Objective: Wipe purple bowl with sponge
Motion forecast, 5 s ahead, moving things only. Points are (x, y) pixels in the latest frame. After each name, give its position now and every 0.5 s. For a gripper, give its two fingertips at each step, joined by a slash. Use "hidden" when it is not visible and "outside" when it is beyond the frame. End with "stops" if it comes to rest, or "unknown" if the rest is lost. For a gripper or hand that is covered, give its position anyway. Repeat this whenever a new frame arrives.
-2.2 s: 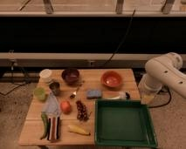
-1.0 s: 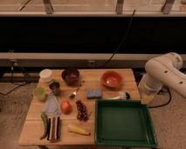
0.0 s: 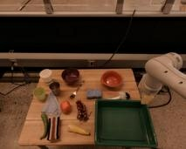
blue sponge: (94, 94) (94, 94) (94, 94) (94, 94) (94, 94) (94, 94) (94, 94) (92, 94) (88, 90) (85, 84) (85, 83)
robot's right gripper: (143, 106)/(138, 89) (138, 105)/(134, 88) (117, 99)/(113, 85) (104, 95)/(100, 82) (99, 97)/(95, 85) (99, 99)/(94, 88) (98, 101)/(93, 91) (95, 97)/(94, 95) (90, 90)/(89, 89) (88, 86)/(88, 85) (89, 85)/(88, 84)

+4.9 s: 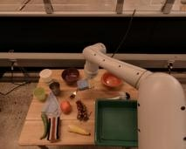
blue sponge: (85, 84) (88, 77) (82, 73) (74, 71) (70, 68) (68, 73) (73, 73) (76, 72) (72, 69) (68, 73) (77, 74)
purple bowl: (71, 76) (71, 76) (71, 76) (71, 76) (71, 76) (70, 75) (74, 76) (78, 76) stops
robot's right gripper: (88, 85)/(87, 84) (90, 78)/(90, 77) (85, 74)/(84, 73) (77, 72)/(76, 71) (72, 69)/(72, 68) (70, 73)/(69, 72) (75, 75)/(74, 75) (81, 71)/(80, 71) (75, 69)/(74, 68) (71, 73)/(70, 73) (80, 75)/(79, 74)

